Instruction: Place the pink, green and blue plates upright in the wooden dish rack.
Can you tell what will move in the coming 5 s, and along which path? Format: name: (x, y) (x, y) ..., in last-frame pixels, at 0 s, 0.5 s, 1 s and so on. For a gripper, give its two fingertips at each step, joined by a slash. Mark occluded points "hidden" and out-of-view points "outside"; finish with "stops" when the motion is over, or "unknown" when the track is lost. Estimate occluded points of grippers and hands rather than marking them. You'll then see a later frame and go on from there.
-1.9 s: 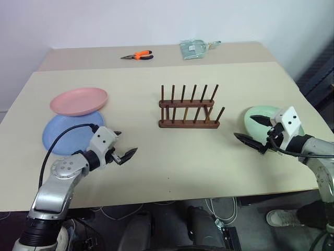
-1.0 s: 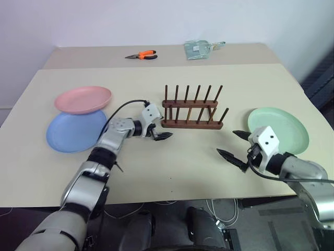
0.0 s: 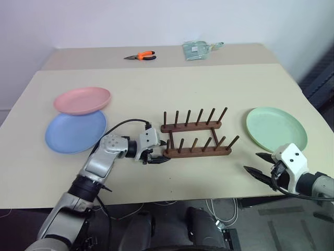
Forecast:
wooden dish rack: (198, 135) (199, 131) (197, 113) stops
pink plate: (82, 100) (82, 100) (82, 100) (83, 100) (85, 97) (121, 58) (191, 63) (219, 52) (229, 62) (226, 90) (227, 91)
left gripper: (168, 144)/(171, 159) (164, 161)/(166, 163) (157, 125)/(162, 127) (94, 95)/(112, 95) (79, 107)/(80, 111) (98, 70)/(100, 73) (159, 68)/(161, 71) (142, 90)/(151, 97) (152, 119)/(161, 129) (166, 133)/(174, 147) (181, 135)/(190, 157)
right gripper: (255, 154)/(243, 166) (228, 158)/(227, 161) (221, 131)/(217, 136) (212, 127)/(198, 144) (207, 123)/(194, 140) (217, 84)/(200, 110) (192, 99)/(190, 90) (218, 74)/(215, 73) (230, 72)/(227, 74) (243, 83)/(231, 87) (254, 121)/(243, 127)

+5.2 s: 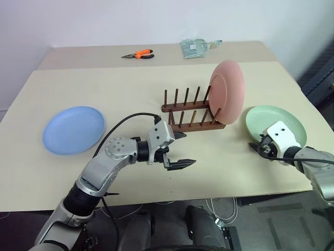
green plate: (276, 129) (301, 65) (202, 35) (199, 58) (203, 76) (206, 95) (205, 94) (203, 93) stops
blue plate: (76, 130) (76, 130) (76, 130) (76, 130) (76, 129) (77, 128) (101, 107) (130, 81) (148, 58) (158, 40) (174, 72)
left gripper: (187, 135)/(197, 161) (177, 128)/(189, 149) (159, 127)/(172, 146) (125, 127)/(134, 144) (89, 126)/(91, 140) (52, 124)/(48, 137) (78, 104)/(78, 110) (102, 74)/(103, 78) (113, 64)/(117, 68) (109, 111)/(122, 117) (134, 130)/(145, 138)
right gripper: (259, 135)/(248, 143) (282, 72)/(279, 75) (211, 13)/(207, 15) (199, 29)/(191, 39) (194, 39)/(180, 61) (188, 50)/(169, 83) (176, 69)/(163, 89) (163, 92)/(156, 96) (155, 93)/(151, 89) (162, 50)/(154, 53) (186, 73)/(179, 75)

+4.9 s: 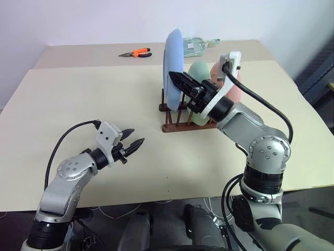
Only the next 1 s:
blue plate: (173, 70) (176, 84) (175, 95)
left gripper: (135, 130)/(145, 138) (134, 130)/(144, 139) (129, 129)/(138, 138)
right gripper: (175, 72)/(169, 73) (228, 78)/(219, 83) (269, 112)/(258, 120)

